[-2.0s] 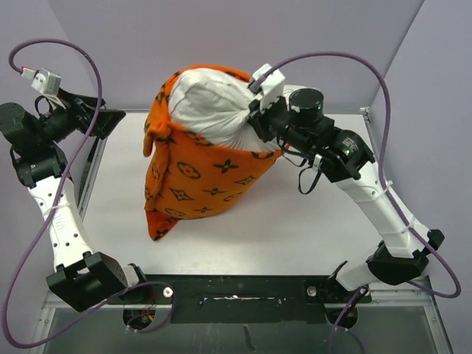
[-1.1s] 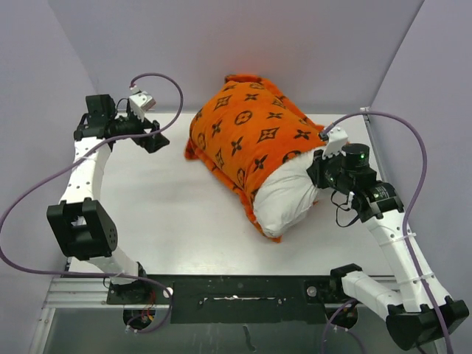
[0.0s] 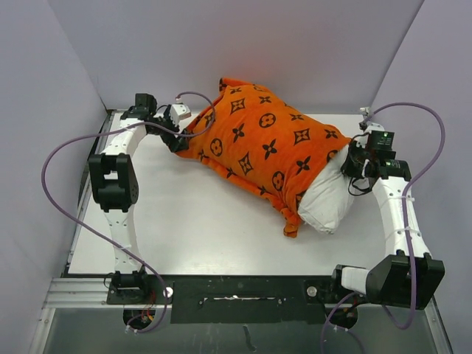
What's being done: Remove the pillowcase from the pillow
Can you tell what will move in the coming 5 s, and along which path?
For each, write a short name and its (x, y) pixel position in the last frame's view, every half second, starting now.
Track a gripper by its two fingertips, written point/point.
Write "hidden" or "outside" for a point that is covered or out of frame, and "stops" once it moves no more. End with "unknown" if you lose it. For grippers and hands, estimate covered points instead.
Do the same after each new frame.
white pillow: (277, 153) (273, 157) (271, 162) (270, 163) (263, 159) (260, 158) (268, 163) (250, 158) (253, 157) (250, 157) (237, 162)
orange patterned pillowcase: (265, 148) (261, 150) (257, 155) (253, 158) (246, 158) (244, 159) (255, 166) (237, 160) (241, 161) (238, 161) (225, 165)
robot's left gripper: (179, 131)/(188, 147) (181, 158)/(182, 158) (163, 162)/(163, 163) (154, 167)/(155, 168) (138, 170)/(139, 171) (116, 179)/(116, 180) (81, 180)/(91, 190) (146, 135)/(156, 156) (172, 125)/(177, 145) (179, 150)/(179, 151) (179, 141)/(180, 142)
robot's right gripper: (342, 169)/(345, 169) (332, 164)/(361, 171) (320, 215)/(348, 224) (309, 216)/(332, 226) (326, 200)/(329, 202) (333, 188)/(336, 189) (341, 174)/(344, 175) (329, 173)/(332, 172) (336, 148)/(363, 153) (331, 100)/(353, 110) (293, 112)/(313, 120)

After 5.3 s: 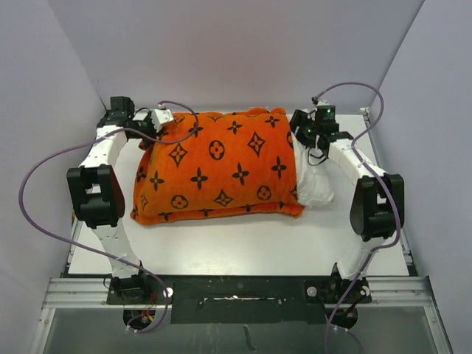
white pillow: (230, 165) (231, 175) (237, 184) (236, 186) (224, 180) (219, 177) (215, 176) (211, 159) (203, 141) (186, 155) (183, 164)
orange patterned pillowcase: (218, 167) (215, 174) (219, 181) (217, 184) (207, 182) (203, 180) (204, 181) (208, 176) (208, 176) (195, 194) (195, 200)
robot's left gripper: (167, 136)/(167, 137) (149, 131)/(149, 133) (136, 133)/(137, 134) (124, 137)/(124, 138) (145, 150)/(146, 150) (143, 151)/(143, 152) (144, 157)/(145, 158) (159, 184)/(160, 185) (144, 112)/(155, 144) (133, 78)/(146, 123) (147, 99)/(156, 144)
robot's right gripper: (281, 135)/(296, 139) (307, 151)/(309, 152) (332, 166)/(334, 167) (359, 174)/(361, 175) (363, 172)/(373, 182) (284, 178)/(308, 182) (282, 169)/(305, 174) (251, 91)/(254, 91) (208, 91)/(210, 88) (163, 150)/(163, 145) (153, 170)/(153, 166)

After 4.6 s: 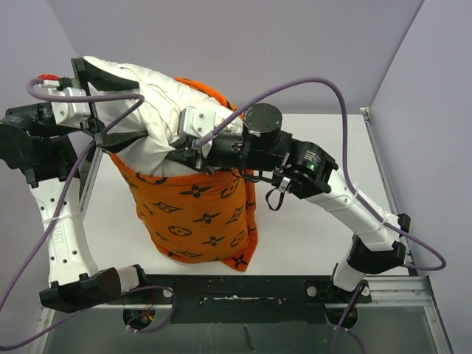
white pillow: (184, 159) (184, 165) (189, 167) (196, 160) (224, 144) (244, 149) (243, 153) (235, 156) (228, 155) (220, 154) (212, 158)
orange patterned pillowcase: (195, 196) (195, 200) (198, 201) (199, 197) (216, 170) (239, 164) (238, 170) (230, 173) (225, 174) (221, 174) (215, 180)
robot's left gripper: (139, 84)/(150, 130) (148, 101)/(156, 144) (167, 122)/(168, 140) (205, 120)/(208, 134) (201, 119)/(204, 133) (202, 132)/(210, 161) (212, 153)/(220, 174) (193, 179)/(194, 186) (181, 178)/(183, 185) (181, 179)/(182, 186) (179, 189)/(181, 196)
robot's right gripper: (162, 155)/(163, 150) (152, 171)/(153, 166) (166, 166)/(167, 162) (189, 158)/(195, 144) (257, 146)/(288, 134) (283, 124)/(315, 127) (309, 113)/(330, 127) (292, 111)/(305, 126) (273, 85)/(279, 95) (258, 85)/(262, 93) (221, 98)/(224, 98)

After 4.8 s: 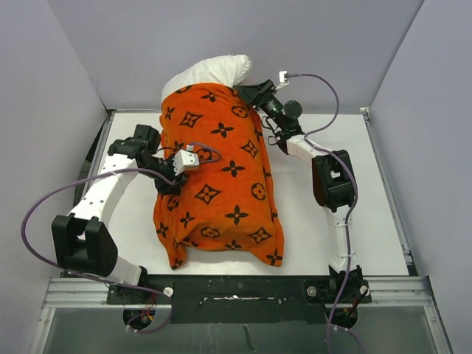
white pillow: (215, 153) (206, 167) (197, 180) (190, 192) (196, 192) (197, 187) (197, 182) (198, 184) (208, 172) (196, 159) (209, 167)
orange patterned pillowcase: (218, 175) (210, 189) (202, 203) (197, 217) (202, 217) (203, 214) (204, 211) (205, 219) (215, 203) (224, 198) (231, 201)
robot's left gripper: (180, 184)/(181, 192) (176, 140)/(182, 160) (132, 69)/(145, 91) (167, 106)/(171, 120) (180, 100)/(182, 109) outside/(168, 12) (131, 67)/(147, 87) (157, 101)/(159, 110) (176, 94)/(174, 112) (172, 107)/(169, 144) (129, 87)/(144, 117)
robot's right gripper: (231, 88)/(236, 92) (211, 102)/(213, 102) (183, 119)/(184, 115) (184, 126)/(185, 123) (196, 121)/(197, 117) (211, 95)/(214, 91) (205, 103)/(208, 99) (199, 121)/(200, 117) (225, 107)/(226, 103) (201, 90)/(203, 86) (212, 103)/(214, 98)

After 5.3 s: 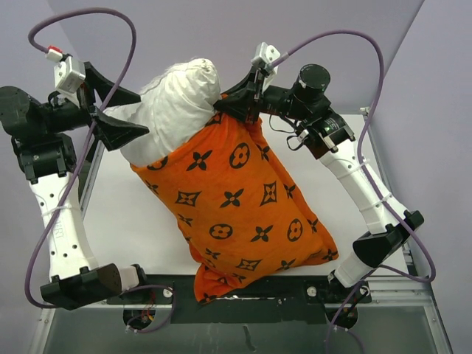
white pillow: (217, 173) (222, 175) (226, 182) (227, 179) (228, 175) (229, 172) (229, 177) (230, 182) (233, 188) (237, 170) (235, 119)
orange patterned pillowcase: (235, 204) (236, 207) (238, 209) (240, 209) (241, 209) (243, 209) (243, 216) (244, 221) (246, 226) (248, 211) (240, 168)
robot's left gripper: (140, 97)/(148, 127) (180, 101)/(192, 129) (198, 128)/(201, 138) (217, 65)/(222, 78) (218, 27)/(233, 70) (140, 80)/(154, 97) (164, 100)/(165, 122) (171, 120)/(171, 150) (201, 149)/(203, 159) (203, 101)/(207, 114) (245, 56)/(248, 71)
robot's right gripper: (212, 104)/(214, 100) (211, 109)/(212, 105) (213, 116)/(214, 111) (246, 88)/(249, 84) (249, 84)/(252, 81) (240, 104)/(241, 100) (233, 130)/(232, 125) (230, 141)/(227, 135) (226, 154)/(223, 148) (247, 105)/(248, 100) (263, 49)/(267, 46)

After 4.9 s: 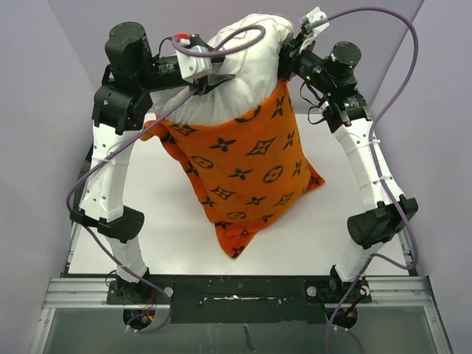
white pillow: (236, 117) (232, 130) (236, 152) (237, 147) (240, 149) (249, 153) (249, 156) (259, 152) (269, 151) (267, 139) (279, 134)
orange patterned pillowcase: (240, 165) (243, 179) (251, 184) (254, 189) (257, 191) (257, 185) (255, 184) (256, 184) (259, 185) (260, 182) (265, 180)
robot's left gripper: (233, 57)/(236, 72) (242, 81)/(245, 97) (204, 150)/(206, 165) (142, 123)/(167, 160) (154, 120)/(175, 152) (193, 147)/(194, 154) (190, 155)/(191, 163) (199, 143)/(200, 151) (222, 147)/(223, 156) (226, 112)/(228, 120) (241, 72)/(242, 83)
robot's right gripper: (261, 53)/(265, 50) (272, 82)/(276, 79) (284, 107)/(288, 103) (288, 108)/(293, 104) (288, 116)/(292, 112) (288, 121)/(292, 117) (291, 125)/(307, 110) (328, 146)/(365, 124) (308, 171)/(329, 137) (284, 123)/(306, 97) (309, 128)/(342, 99)

